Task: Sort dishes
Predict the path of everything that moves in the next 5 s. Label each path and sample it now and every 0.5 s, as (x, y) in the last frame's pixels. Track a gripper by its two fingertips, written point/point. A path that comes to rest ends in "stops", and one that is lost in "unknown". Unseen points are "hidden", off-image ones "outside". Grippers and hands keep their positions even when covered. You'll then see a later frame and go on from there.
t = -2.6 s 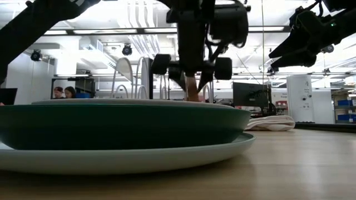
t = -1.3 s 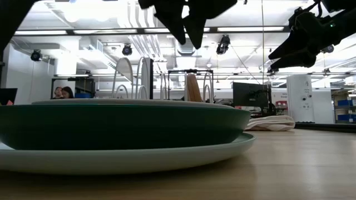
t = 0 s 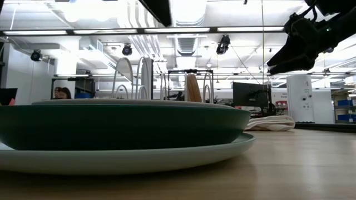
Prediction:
small cream plate: (132, 113) (132, 113) (132, 113) (132, 113) (136, 108) (144, 95) (150, 101) (155, 111) (155, 115) stops
wide green bowl: (116, 127) (116, 127) (116, 127) (116, 127) (119, 127) (126, 127) stops
large white plate with green rim: (107, 152) (107, 152) (107, 152) (107, 152) (110, 152) (118, 153) stops
robot's left gripper: (161, 20)/(167, 24) (119, 53)/(127, 53) (117, 84)/(127, 82) (104, 106)/(117, 105) (98, 115)/(111, 114) (103, 128)/(117, 129) (112, 108)/(113, 109) (113, 96)/(114, 96) (95, 104)/(108, 104) (92, 106)/(118, 107) (98, 110)/(119, 110)

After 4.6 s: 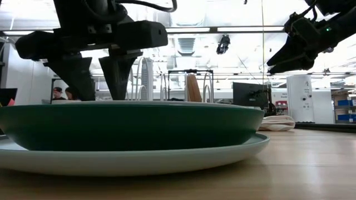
small cream plate: (154, 115) (154, 115) (158, 113) (162, 111) (162, 112) (162, 113) (161, 114) (172, 113) (186, 111) (180, 100) (219, 34)
wide green bowl: (128, 127) (128, 127) (134, 127) (140, 127) (141, 127) (141, 127) (141, 127) (145, 127) (149, 127) (167, 127) (167, 127)
large white plate with green rim: (119, 153) (119, 153) (126, 154) (132, 154) (133, 154) (133, 154) (133, 154) (136, 154) (139, 154) (159, 151) (159, 151)
robot's left gripper: (94, 107)/(119, 107) (97, 114)/(118, 115) (100, 125)/(117, 126) (102, 117)/(107, 118) (117, 66)/(121, 67) (127, 67)/(133, 67) (110, 105)/(128, 106) (116, 123)/(134, 126) (123, 124)/(126, 124) (123, 84)/(124, 84) (168, 25)/(168, 25)
robot's right gripper: (268, 65)/(270, 72) (268, 65)/(270, 72) (268, 65)/(270, 72) (268, 65)/(270, 72) (268, 65)/(270, 72) (268, 65)/(270, 72) (268, 66)/(270, 73) (267, 73)/(269, 79) stops

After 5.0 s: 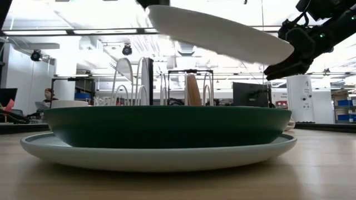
small cream plate: (220, 36) (209, 7) (181, 16) (167, 32) (169, 41) (170, 42) (176, 25) (188, 7) (197, 10) (199, 11) (194, 11)
robot's left gripper: (166, 28)/(166, 28) outside outside (151, 13)/(151, 13) (155, 19)/(155, 19) (159, 22)/(159, 22) outside outside outside outside outside
robot's right gripper: (264, 74)/(267, 79) (264, 74)/(267, 79) (265, 74)/(267, 79) (264, 78)/(266, 83) (263, 84)/(266, 87) (263, 84)/(266, 88) (262, 82)/(264, 85) outside/(257, 11) (250, 1)/(240, 19) (215, 0)/(211, 13) (202, 11)/(202, 11)

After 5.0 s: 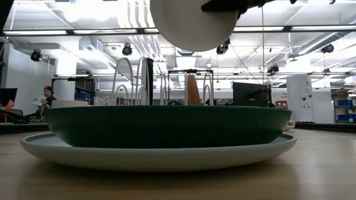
small cream plate: (194, 11) (212, 20) (206, 26) (198, 45) (190, 65) (185, 78) (184, 82) (181, 88) (178, 95) (176, 96) (174, 97)
robot's right gripper: (203, 10)/(202, 11) (217, 11)/(216, 11) (207, 16)/(206, 14) (187, 41)/(186, 40) (185, 58)/(183, 57) (183, 69)/(181, 68) (182, 74)/(179, 72) (180, 75)/(177, 72) (179, 74)/(176, 71) (174, 66)/(172, 63) (207, 48)/(207, 47)

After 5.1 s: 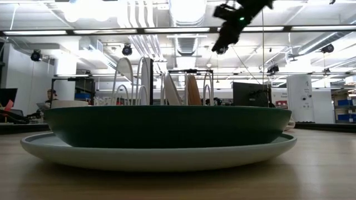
robot's left gripper: outside (137, 36)/(137, 36) (169, 65)/(169, 65) (170, 81)/(170, 81) (170, 81)/(170, 81) (169, 79)/(169, 79) (168, 77)/(168, 77) (175, 60)/(175, 60) (178, 72)/(178, 75) (169, 76)/(168, 81) (173, 76)/(171, 81)
robot's right gripper: (211, 50)/(211, 50) (226, 60)/(226, 60) (231, 73)/(231, 73) stops

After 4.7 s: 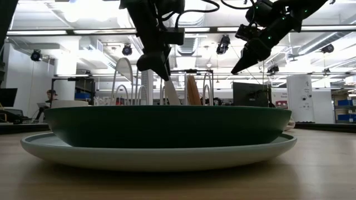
robot's left gripper: (169, 76)/(168, 80) (176, 75)/(173, 80) (176, 78)/(172, 83) (176, 79)/(171, 84) (175, 90)/(170, 94) (180, 69)/(175, 72) (173, 75)/(169, 78) (173, 79)/(169, 81) (174, 93)/(169, 95) (175, 88)/(174, 88) (171, 83)/(171, 83)

